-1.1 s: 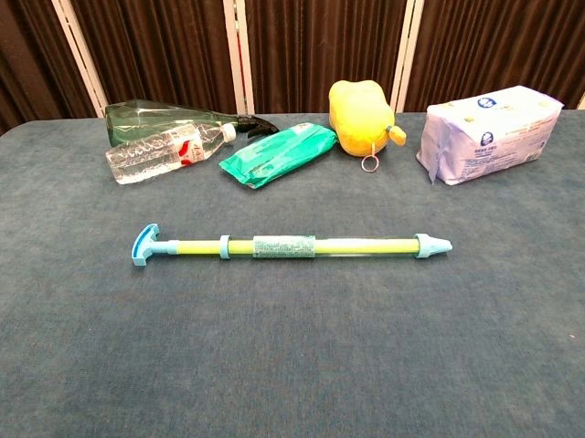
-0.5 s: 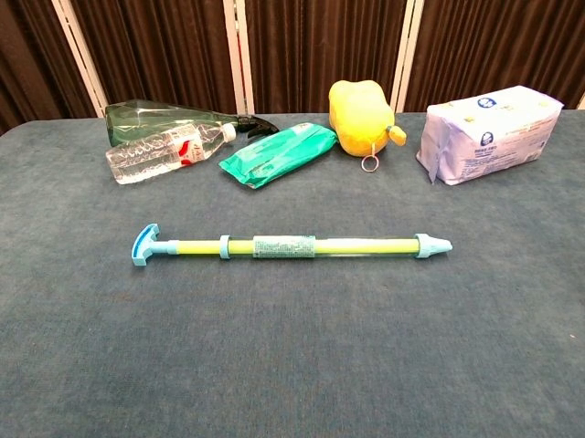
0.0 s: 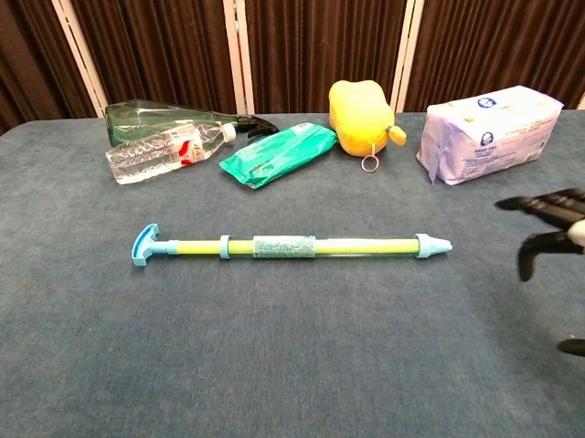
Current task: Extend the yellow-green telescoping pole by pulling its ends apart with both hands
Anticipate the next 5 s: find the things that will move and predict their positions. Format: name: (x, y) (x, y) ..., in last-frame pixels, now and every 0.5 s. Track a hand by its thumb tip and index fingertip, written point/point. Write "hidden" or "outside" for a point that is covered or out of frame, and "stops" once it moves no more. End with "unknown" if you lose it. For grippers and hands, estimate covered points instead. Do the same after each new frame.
yellow-green telescoping pole with blue handle: (292, 246) (292, 246) (292, 246) (292, 246) (292, 247) (293, 247) (298, 239) (309, 235) (320, 227) (340, 214) (355, 208)
left robot hand: outside outside outside outside outside outside outside (68, 243)/(77, 188) (178, 242)/(181, 200) (224, 241)/(226, 205) (235, 230)/(237, 208)
right robot hand: (558, 345)/(525, 279) (478, 284)/(461, 248) (450, 257)/(435, 225) (422, 258)/(408, 228) (399, 261)/(387, 232) (388, 261)/(383, 239) (387, 255)/(385, 232) (398, 249)/(396, 227) (408, 239)/(406, 218) (426, 225)/(424, 204) (440, 217)/(438, 196)

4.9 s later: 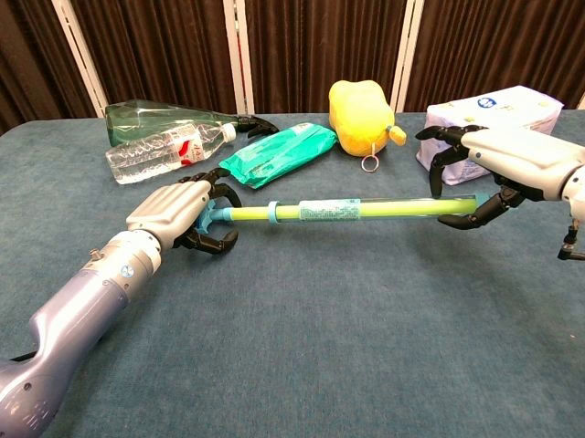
yellow-green telescoping pole with blue handle: (354, 209) (358, 199) (355, 179) (347, 159) (349, 149) (358, 146) (365, 143) (372, 144) (361, 186) (366, 217) (366, 217)
left robot hand: (236, 233)/(239, 208) (227, 216)/(226, 201) (200, 197)/(199, 181) (154, 180)/(155, 165) (125, 175)/(126, 160) (111, 179)/(112, 163) (106, 185)/(108, 169) (112, 190)/(112, 174) (158, 232)/(154, 121) (152, 225)/(144, 111) outside
right robot hand: (439, 219)/(436, 197) (444, 206)/(442, 184) (460, 184)/(459, 163) (498, 162)/(498, 140) (535, 146)/(537, 125) (562, 140)/(564, 119) outside outside (582, 157)/(568, 122) (583, 173)/(578, 138) outside

